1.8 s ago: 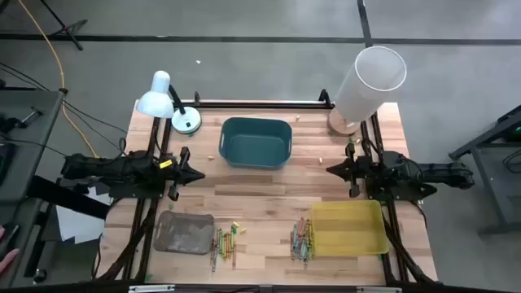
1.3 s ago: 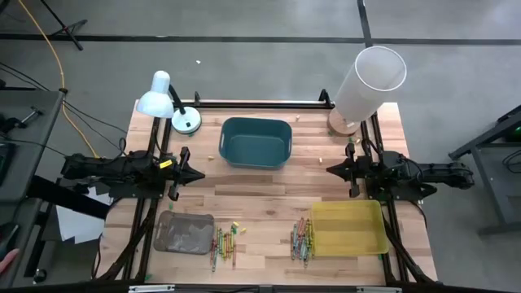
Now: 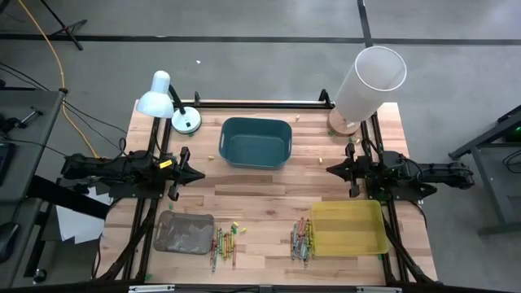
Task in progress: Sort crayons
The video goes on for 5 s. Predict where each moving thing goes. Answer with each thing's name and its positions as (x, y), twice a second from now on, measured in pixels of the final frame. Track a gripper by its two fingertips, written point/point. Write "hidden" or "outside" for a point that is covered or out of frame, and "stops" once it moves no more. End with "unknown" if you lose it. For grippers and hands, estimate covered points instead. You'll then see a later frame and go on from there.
robot's left gripper: (205, 177)/(205, 177) (205, 177)/(205, 177) (205, 177)/(205, 177) (205, 177)/(205, 177) (205, 177)/(205, 177) (204, 175)/(204, 175) (186, 143)/(186, 143) (219, 153)/(219, 154) (223, 216)/(224, 222) (218, 205)/(219, 212) (211, 197)/(210, 204)
robot's right gripper: (326, 170)/(326, 170) (326, 170)/(326, 170) (326, 170)/(326, 170) (326, 170)/(326, 170) (326, 170)/(326, 170) (326, 170)/(326, 170) (346, 141)/(346, 141) (328, 131)/(328, 131) (321, 180)/(321, 176) (306, 243)/(310, 238) (280, 253)/(284, 249)

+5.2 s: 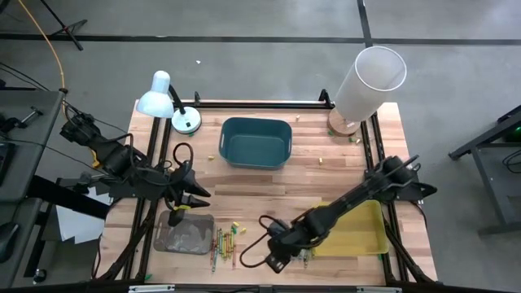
robot's left gripper: (211, 197)/(210, 204) (212, 194)/(212, 201) (212, 194)/(212, 201) (212, 194)/(212, 201) (212, 194)/(211, 202) (205, 192)/(204, 199) (199, 155)/(199, 162) (227, 157)/(227, 162) (220, 125)/(221, 131) (209, 129)/(209, 137) (201, 139)/(199, 146)
robot's right gripper: (278, 258)/(283, 253) (285, 244)/(290, 241) (287, 241)/(294, 239) (289, 243)/(295, 241) (287, 245)/(293, 243) (287, 243)/(288, 243) (268, 201)/(268, 201) (283, 158)/(283, 158) (271, 143)/(271, 143) (264, 147)/(266, 146) (267, 150)/(275, 142)

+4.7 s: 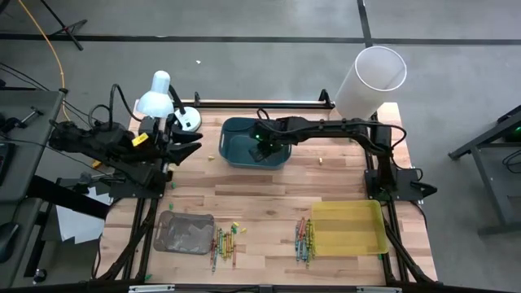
robot's left gripper: (202, 136)/(201, 144) (217, 150)/(216, 157) (240, 221)/(240, 228) (239, 259)/(244, 264) (235, 257)/(238, 259) (234, 257)/(238, 259) (235, 260)/(239, 263) (234, 255)/(239, 256) (231, 257)/(236, 258) stops
robot's right gripper: (262, 151)/(268, 147) (282, 161)/(289, 151) (308, 186)/(315, 175) (311, 189)/(317, 177) stops

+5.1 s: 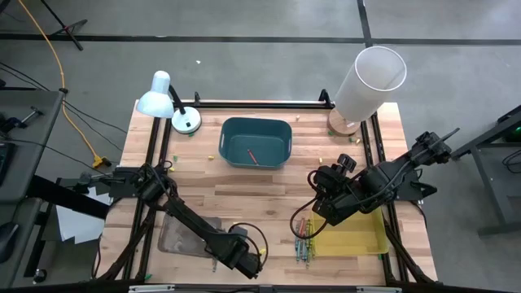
red crayon: hidden hidden (251, 166) (239, 153) (251, 143) hidden hidden (252, 148) (249, 145) (244, 142) (244, 142)
robot's left gripper: (233, 256)/(234, 256) (239, 231)/(239, 231) (252, 172)/(252, 172) (238, 158)/(238, 158) (253, 142)/(253, 142) (247, 147)/(247, 147) (247, 139)/(252, 143) (229, 136)/(233, 141) (207, 137)/(208, 145) stops
robot's right gripper: (314, 187)/(320, 175) (313, 187)/(319, 175) (293, 189)/(299, 177) (269, 167)/(275, 156) (306, 152)/(314, 142) (308, 151)/(316, 141) (307, 151)/(315, 141) (297, 170)/(305, 161) (283, 224)/(293, 219) (287, 233)/(298, 230) (290, 228)/(300, 226)

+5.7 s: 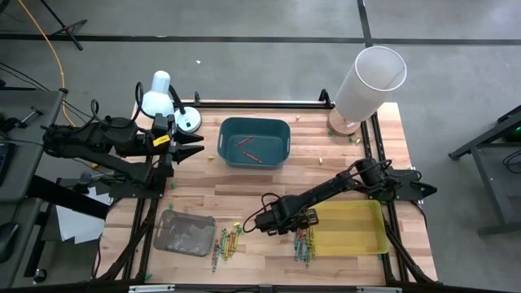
blue crayon: (296, 237) (292, 238) hidden hidden hidden hidden hidden (340, 234) stops
robot's left gripper: (204, 138)/(204, 147) (201, 136)/(202, 144) (175, 120)/(173, 128) (177, 117)/(175, 125) (182, 119)/(181, 126) stops
robot's right gripper: (289, 231)/(299, 229) (286, 228)/(287, 228) (269, 196)/(269, 196) (303, 197)/(303, 197) (343, 225)/(343, 225) (344, 225)/(346, 224) (317, 214)/(327, 211) (275, 220)/(286, 216) (290, 230)/(301, 227) (287, 226)/(298, 225) (292, 222)/(302, 222)

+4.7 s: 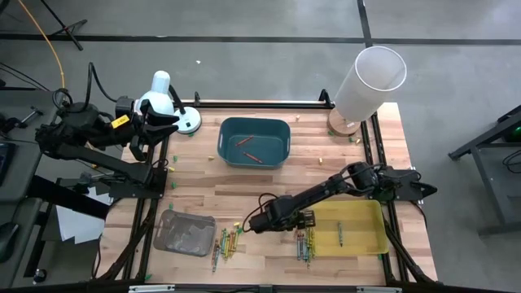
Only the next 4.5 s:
red crayon: (298, 227) (298, 227) (298, 227) (298, 227) hidden hidden hidden (250, 151) (257, 153) (259, 149)
robot's left gripper: (181, 119)/(181, 127) (181, 119)/(181, 127) (181, 120)/(181, 127) (181, 119)/(180, 127) (160, 106)/(157, 113) (176, 116)/(175, 123) (210, 125)/(211, 131) (213, 130)/(214, 138) stops
robot's right gripper: (289, 226)/(298, 225) (290, 224)/(299, 225) (292, 225)/(301, 226) (292, 228)/(294, 228) (284, 207)/(284, 207) (277, 171)/(277, 171) (249, 131)/(249, 131) (249, 156)/(249, 155) (259, 162)/(259, 162) (260, 148)/(260, 147)

